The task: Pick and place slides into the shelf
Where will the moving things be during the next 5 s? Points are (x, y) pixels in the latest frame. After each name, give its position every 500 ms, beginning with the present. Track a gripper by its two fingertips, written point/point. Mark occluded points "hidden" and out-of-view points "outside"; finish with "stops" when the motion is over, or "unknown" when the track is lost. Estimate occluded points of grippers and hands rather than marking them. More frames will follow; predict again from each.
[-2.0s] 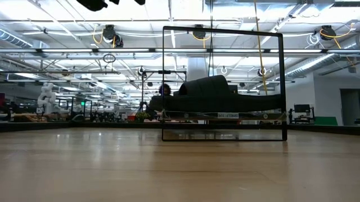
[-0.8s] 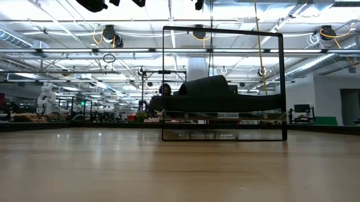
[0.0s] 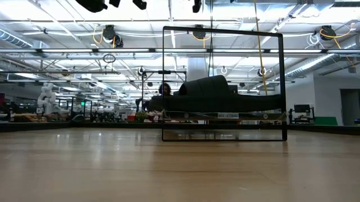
pink slide sandal: hidden hidden (198, 36) (197, 50) (189, 72) (184, 86) (184, 97) (182, 105) (180, 106) (179, 102) (178, 106)
black metal frame shelf: (215, 90) (215, 90) (215, 90) (215, 90) (215, 90) (215, 90) (215, 89) (218, 87) (223, 84) stops
robot's left gripper: outside outside (181, 27)/(185, 13) (153, 66)/(161, 60) (112, 73)/(121, 74) (111, 72)/(120, 74) (111, 72)/(120, 74) (111, 72)/(120, 74) (111, 71)/(120, 74) (114, 70)/(122, 73) (117, 69)/(125, 71)
robot's right gripper: outside outside (211, 13)/(212, 15) (226, 37)/(227, 39) (214, 57)/(215, 59) (207, 72)/(208, 74) (213, 78)/(214, 80) (217, 96)/(219, 98) (209, 86)/(210, 89) (208, 83)/(209, 85) (210, 94)/(211, 97)

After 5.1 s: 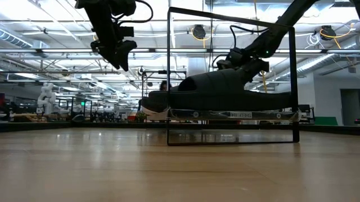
robot's left gripper: (118, 68)/(126, 70) (121, 67)/(128, 70) (121, 67)/(129, 69) (123, 66)/(130, 68) (123, 65)/(131, 68) (123, 65)/(131, 68) (123, 71)/(130, 72) (127, 80)/(135, 83) (105, 79)/(111, 85) stops
robot's right gripper: (211, 96)/(212, 98) (209, 97)/(210, 99) (208, 101)/(209, 104) (209, 101)/(211, 105) (208, 99)/(212, 108) (208, 101)/(214, 111) (212, 97)/(217, 106) (205, 83)/(209, 91) (197, 78)/(202, 84) (194, 74)/(197, 79) (186, 51)/(188, 54)

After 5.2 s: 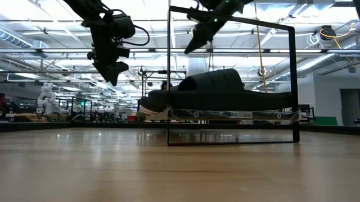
black slide sandal: (220, 94) (220, 94) (220, 94) (220, 94) (220, 94) (220, 94) (220, 94) (220, 94) (218, 94) (209, 93) (196, 93)
black metal frame shelf: (222, 84) (222, 84) (222, 84) (222, 84) (222, 84) (222, 84) (222, 84) (222, 84) (221, 84) (213, 84) (201, 84)
robot's left gripper: (108, 81)/(115, 85) (108, 81)/(115, 86) (108, 81)/(114, 86) (98, 94)/(105, 99) (96, 99)/(102, 102) (96, 71)/(102, 70) (86, 29)/(90, 14) (87, 30)/(91, 17) (88, 31)/(92, 18) stops
robot's right gripper: (184, 51)/(185, 51) (177, 81)/(175, 77) (186, 72)/(184, 69) outside/(235, 1) outside (329, 21)/(328, 44) (315, 83)/(319, 101) (302, 87)/(304, 103) (288, 80)/(290, 98) (290, 76)/(291, 96) (285, 63)/(284, 87)

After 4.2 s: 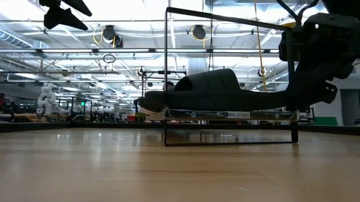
black slide sandal: (217, 94) (204, 93) (191, 93) (187, 93) (186, 93) (186, 93) (186, 93) (183, 93) (182, 93) (178, 92) (173, 92)
black metal frame shelf: (220, 84) (208, 84) (196, 84) (192, 84) (192, 84) (192, 84) (192, 84) (189, 84) (187, 84) (182, 84) (177, 84)
robot's left gripper: (88, 31)/(92, 18) (88, 31)/(93, 19) (88, 32)/(92, 20) (88, 31)/(92, 20) (88, 31)/(92, 20) (87, 33)/(90, 22) (87, 33)/(90, 22) (87, 33)/(91, 22) (87, 33)/(91, 22) (87, 33)/(91, 22) (73, 42)/(77, 34)
robot's right gripper: (287, 78)/(288, 96) (286, 68)/(287, 90) (280, 54)/(278, 79) (274, 44)/(273, 69) (278, 54)/(277, 78) (268, 63)/(269, 83) (262, 59)/(264, 80) (259, 51)/(260, 73) (260, 46)/(261, 69) (257, 37)/(258, 64) (312, 50)/(312, 79)

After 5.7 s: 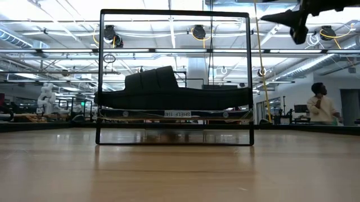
robot's left gripper: outside outside outside outside (80, 43)/(60, 25) (85, 57)/(70, 43) stops
robot's right gripper: outside/(261, 12) outside/(288, 13) (292, 30)/(285, 44) (292, 31)/(285, 45) (288, 35)/(282, 47) (281, 47)/(278, 57) (279, 50)/(276, 60) stops

